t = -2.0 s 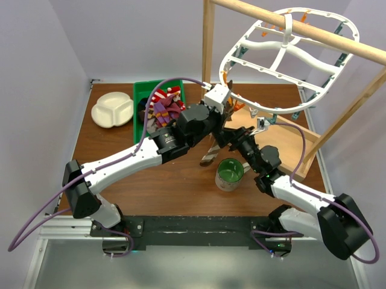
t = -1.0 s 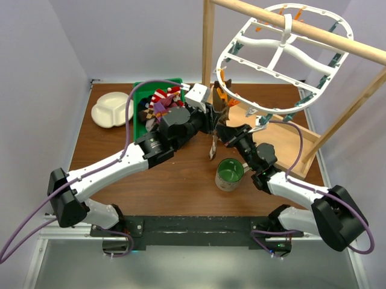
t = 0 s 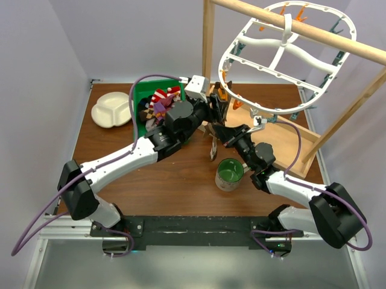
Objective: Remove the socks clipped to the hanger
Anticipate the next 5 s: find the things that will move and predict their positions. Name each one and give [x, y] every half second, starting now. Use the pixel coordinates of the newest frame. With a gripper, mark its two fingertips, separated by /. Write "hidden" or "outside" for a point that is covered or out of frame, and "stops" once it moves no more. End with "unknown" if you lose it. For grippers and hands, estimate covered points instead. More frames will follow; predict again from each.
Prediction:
brown striped sock: [218, 134] [217, 133] [217, 133] [218, 135] [218, 136] [217, 136] [214, 134] [210, 134] [208, 132] [207, 128] [204, 124]
plain tan sock: [214, 107] [214, 107] [215, 106] [215, 106] [215, 106] [211, 103] [214, 101] [212, 100] [215, 99] [215, 97] [214, 95]
robot's left gripper: [213, 98]/[227, 101] [217, 90]/[230, 93] [223, 88]/[224, 89] [222, 87]/[225, 88] [220, 87]/[229, 90] [208, 92]/[225, 97] [195, 110]/[212, 115] [194, 130]/[209, 138] [199, 133]/[212, 140] [206, 129]/[206, 129] [206, 126]/[206, 126]
robot's right gripper: [214, 125]/[214, 125] [213, 124]/[213, 124] [213, 124]/[213, 124] [214, 127]/[214, 127] [214, 128]/[214, 128] [213, 128]/[213, 128] [209, 127]/[209, 127] [205, 127]/[205, 127] [204, 125]/[204, 125] [204, 123]/[204, 123] [204, 120]/[204, 120]

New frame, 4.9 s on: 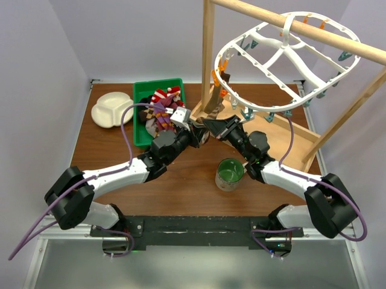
brown striped sock: [206, 123] [191, 127] [176, 113] [169, 108] stops
plain tan sock: [215, 95] [213, 94] [217, 94] [214, 93] [218, 92] [216, 92] [216, 91] [218, 91] [216, 90] [218, 90] [220, 103]
robot's left gripper: [206, 126]/[206, 126] [193, 120]/[193, 120] [172, 106]/[172, 106] [158, 101]/[158, 101] [157, 106]/[160, 105] [152, 95]/[163, 91] [185, 90]/[195, 94] [209, 88]/[219, 94] [213, 84]/[225, 91] [222, 87]/[223, 87] [219, 94]/[219, 94]
robot's right gripper: [204, 120]/[204, 120] [199, 121]/[204, 122] [199, 121]/[205, 123] [205, 125]/[211, 126] [207, 129]/[213, 130] [208, 129]/[215, 129] [212, 133]/[220, 134] [221, 137]/[229, 137] [224, 141]/[234, 141] stops

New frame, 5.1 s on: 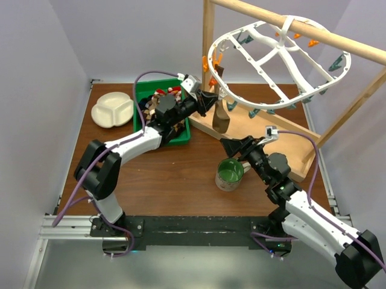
plain tan sock: [220, 105] [211, 107] [217, 111] [215, 114] [212, 111] [214, 112] [217, 119] [213, 123] [215, 119] [214, 117] [210, 118]
white oval clip hanger: [279, 61] [276, 59] [282, 59] [281, 60] [280, 59] [283, 59] [285, 58] [291, 57] [288, 58] [282, 59] [282, 59]
robot's left gripper: [220, 96]/[220, 96] [213, 102]/[213, 102] [219, 117]/[219, 117] [218, 117]/[218, 117] [215, 112]/[215, 112] [216, 118]/[216, 118] [219, 121]/[219, 121] [213, 116]/[217, 118] [205, 80]/[214, 85] [206, 73]/[212, 80] [210, 75]/[214, 84]
robot's right gripper: [221, 139]/[232, 139] [221, 132]/[230, 132] [217, 126]/[225, 125] [216, 114]/[222, 114] [213, 109]/[218, 110] [218, 105]/[223, 107] [214, 101]/[218, 103] [214, 104]/[214, 104] [216, 104]/[216, 105] [214, 105]/[214, 105] [205, 105]/[205, 105]

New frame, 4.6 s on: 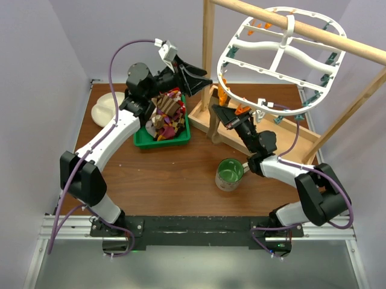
plain tan sock: [214, 117] [209, 119] [204, 120] [204, 120] [204, 120] [204, 120] [205, 121] [206, 125] [207, 129] stops
robot's left gripper: [207, 72]/[212, 80] [210, 76]/[213, 85] [210, 78]/[212, 85] [214, 77]/[215, 84] [218, 78]/[218, 85] [220, 81]/[220, 86] [220, 82]/[220, 83] [220, 81]/[221, 82] [219, 78]/[220, 84] [211, 84]/[215, 93] [207, 97]/[211, 103]
robot's right gripper: [213, 105]/[213, 105] [204, 105]/[204, 105] [202, 104]/[201, 104] [201, 104]/[201, 105] [201, 104]/[201, 105] [201, 104]/[201, 105] [201, 105]/[201, 105] [202, 115]/[202, 115] stops

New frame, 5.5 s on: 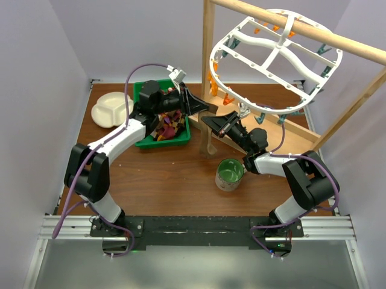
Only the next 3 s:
plain tan sock: [207, 131] [199, 123] [168, 95] [162, 99] [160, 116] stops
robot's left gripper: [207, 104]/[208, 106] [200, 97]/[200, 97] [169, 63]/[169, 63] [162, 82]/[162, 82] [160, 111]/[160, 111] [153, 109]/[159, 106] [143, 102]/[159, 95]
robot's right gripper: [202, 117]/[202, 118] [202, 116]/[202, 119] [212, 114]/[214, 115] [213, 118]/[216, 119] [213, 120]/[216, 121] [213, 121]/[217, 122] [213, 122]/[220, 124]

